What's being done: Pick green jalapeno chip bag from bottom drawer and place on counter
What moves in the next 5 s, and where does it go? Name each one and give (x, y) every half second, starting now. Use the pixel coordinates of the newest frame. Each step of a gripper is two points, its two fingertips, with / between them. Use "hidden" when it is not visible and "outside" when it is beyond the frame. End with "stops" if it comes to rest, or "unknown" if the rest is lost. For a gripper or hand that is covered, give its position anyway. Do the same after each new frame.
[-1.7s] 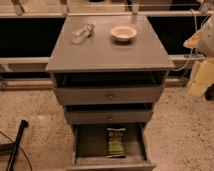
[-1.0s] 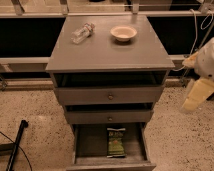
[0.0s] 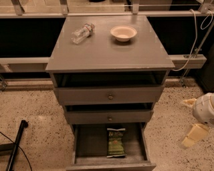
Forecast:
robot gripper: (182, 146)/(182, 102) (162, 142)/(166, 108) (143, 137)/(150, 114) (129, 135)/(139, 120) (124, 138)/(135, 123) (121, 141)/(131, 127) (119, 143)/(130, 129) (118, 144)/(129, 130) (119, 144)/(131, 132) (119, 145)/(129, 133) (118, 145)/(127, 135)

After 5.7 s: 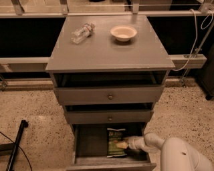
green jalapeno chip bag: (116, 143) (117, 142) (117, 140) (116, 138) (114, 139) (113, 139) (112, 137) (114, 132) (120, 121) (125, 108) (129, 88)
robot gripper: (116, 145)/(123, 139) (117, 143)/(123, 139) (117, 141)/(122, 137) (115, 139)/(121, 135) (115, 141)/(120, 135) (116, 141)/(120, 133) (117, 140)/(120, 131) (120, 135)/(122, 126) (127, 125)/(129, 115) (133, 111)/(134, 101) (136, 91)/(138, 80)

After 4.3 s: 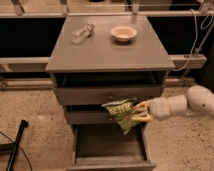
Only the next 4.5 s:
green jalapeno chip bag: (124, 114) (128, 95) (132, 75) (127, 58) (124, 48) (123, 43) (128, 42) (135, 42) stops
robot gripper: (131, 118)/(133, 108) (135, 97)/(136, 87) (138, 77)/(140, 66) (133, 57)/(134, 46) (129, 48)/(131, 37) (128, 43)/(130, 32) (132, 40)/(134, 32) (136, 39)/(140, 33) (136, 40)/(140, 34) (135, 40)/(139, 35)

